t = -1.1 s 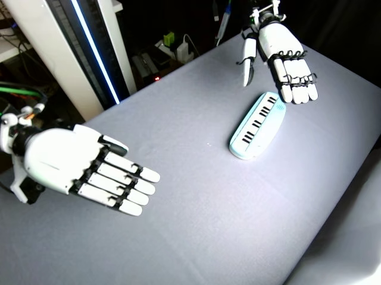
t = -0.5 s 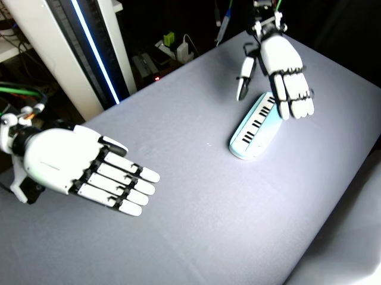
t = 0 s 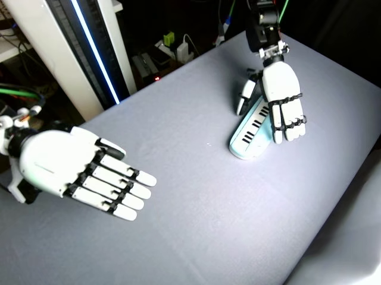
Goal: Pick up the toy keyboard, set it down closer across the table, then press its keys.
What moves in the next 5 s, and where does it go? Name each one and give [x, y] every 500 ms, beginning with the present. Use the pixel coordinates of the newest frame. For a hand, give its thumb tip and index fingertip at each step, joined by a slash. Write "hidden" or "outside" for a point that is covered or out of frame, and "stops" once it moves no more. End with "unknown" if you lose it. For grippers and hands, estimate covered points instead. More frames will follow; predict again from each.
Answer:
light blue toy keyboard: [258, 126] [258, 125] [253, 124] [229, 135] [199, 167] [196, 177] stops
left robot hand: [124, 155]/[155, 182] [124, 155]/[155, 182] [123, 154]/[154, 179] [124, 141]/[154, 165] [122, 128]/[152, 148] [124, 125]/[155, 144] [126, 125]/[160, 146] [157, 140]/[192, 160] [161, 140]/[191, 167] [154, 143]/[189, 166] [146, 144]/[176, 171]
right robot hand: [239, 114]/[278, 142] [241, 117]/[279, 144] [236, 115]/[271, 143] [213, 122]/[239, 156] [187, 148]/[201, 191] [198, 146]/[213, 185] [233, 116]/[270, 142] [256, 96]/[300, 104] [257, 90]/[305, 95] [259, 89]/[307, 92] [259, 87]/[309, 89]

